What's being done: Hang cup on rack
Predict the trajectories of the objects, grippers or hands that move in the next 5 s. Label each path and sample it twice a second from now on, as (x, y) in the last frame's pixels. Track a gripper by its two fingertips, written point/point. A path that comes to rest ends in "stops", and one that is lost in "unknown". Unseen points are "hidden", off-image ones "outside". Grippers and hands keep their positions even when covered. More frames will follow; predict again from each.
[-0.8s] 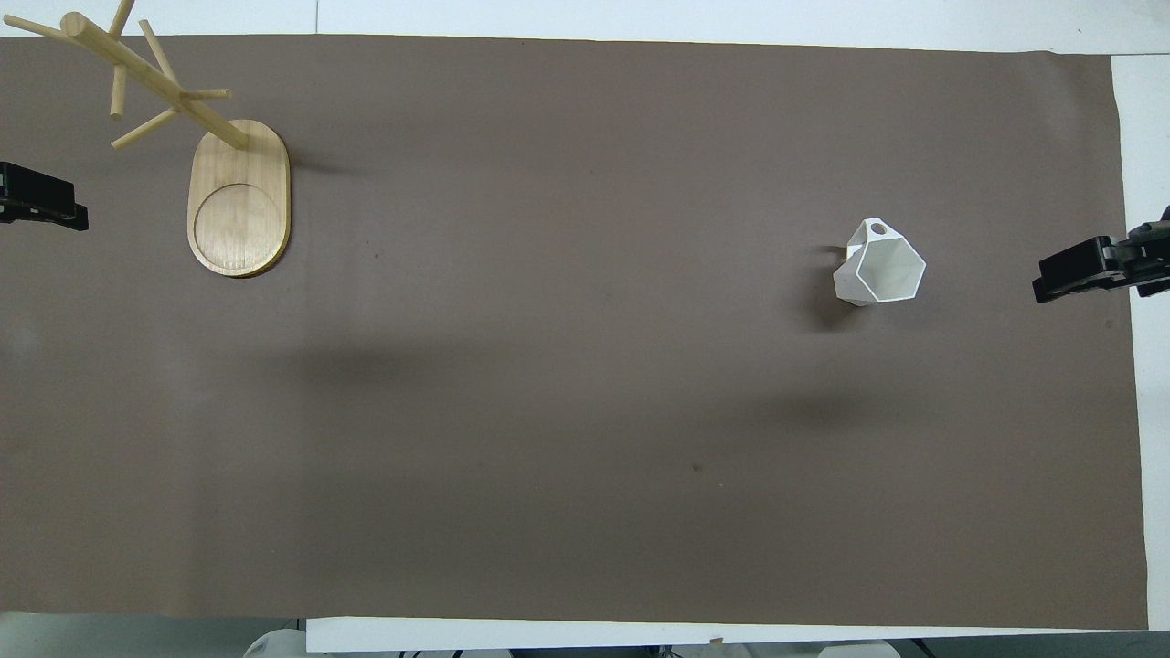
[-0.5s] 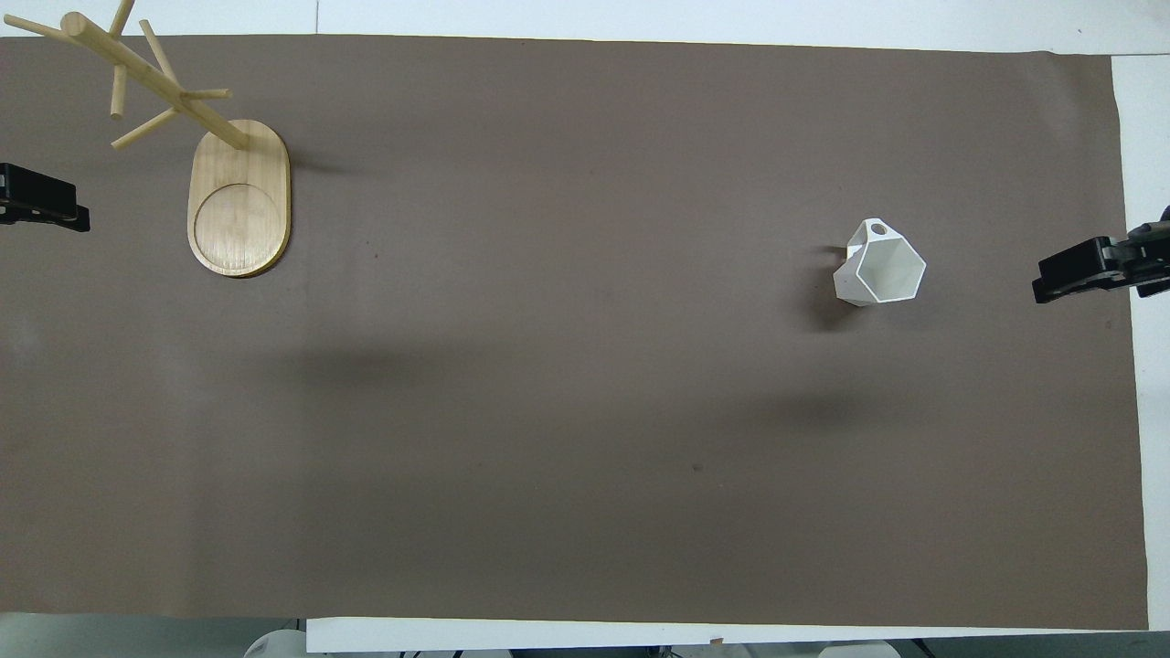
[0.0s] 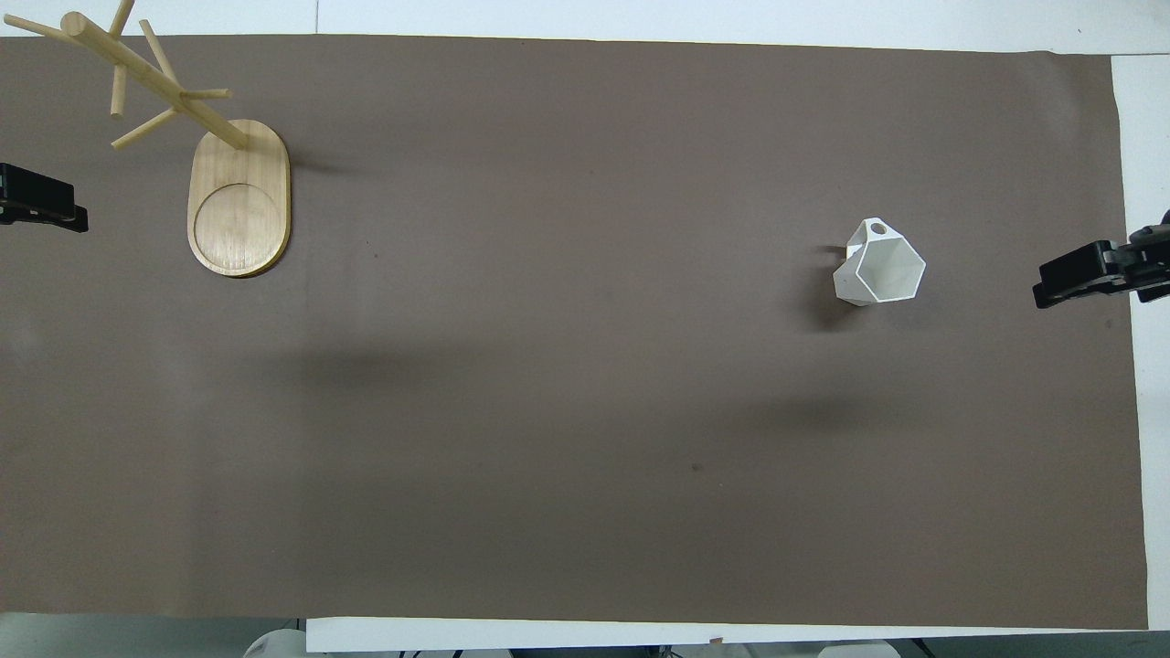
white faceted cup: (879, 263) (879, 263) (879, 263) (879, 263) (879, 263) (879, 263) (875, 266) (868, 269) (862, 272) (832, 249) (729, 211)
robot's left gripper: (73, 219)/outside (73, 220)/outside (73, 220)/outside (73, 220)/outside (73, 221)/outside (73, 221)/outside (73, 221)/outside (73, 221)/outside (73, 221)/outside (76, 221)/outside (257, 195)/(164, 216)
robot's right gripper: (1139, 291)/(1042, 296) (1137, 242)/(1066, 286) (1074, 208)/(1056, 273) (985, 243)/(986, 308) (897, 259)/(901, 321) (879, 253)/(885, 316) (867, 251)/(874, 315) (846, 250)/(854, 314) (832, 256)/(840, 319) (814, 257)/(821, 308) (703, 193)/(702, 246)

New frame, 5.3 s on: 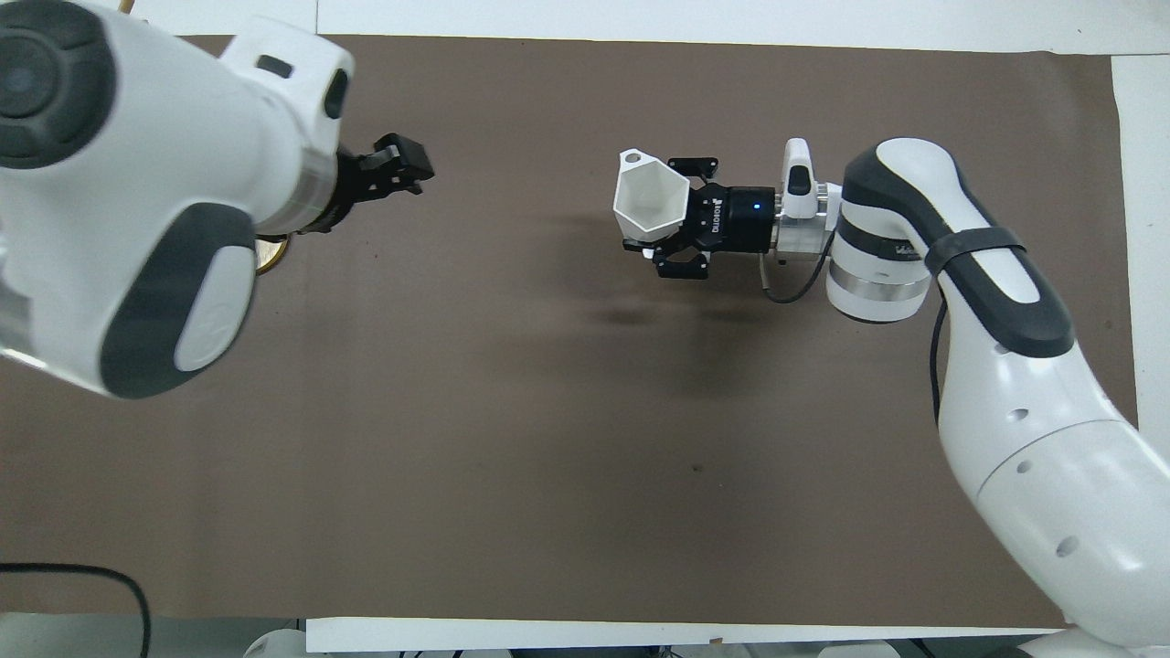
white faceted cup: (651, 197) (583, 212) hidden hidden hidden (513, 145) (390, 73) (284, 106) (247, 114) (226, 121) (229, 121)
robot's left gripper: (408, 182)/(325, 219) (561, 199)/(487, 234) (568, 226)/(516, 250) (557, 230)/(547, 235) (537, 206)/(535, 208) (473, 162)/(470, 164) (338, 99)/(336, 101) (248, 141)/(248, 143) (219, 154)/(218, 157) (202, 169)/(194, 187) (188, 220)/(136, 270)
robot's right gripper: (629, 188)/(623, 241) (563, 198)/(554, 251) (567, 194)/(557, 248) (565, 194)/(553, 246) (595, 165)/(577, 232) (754, 142)/(740, 211) (959, 166)/(936, 230) (1104, 219)/(1040, 264) outside/(1078, 264) outside/(1075, 292) (1164, 289)/(1067, 296)

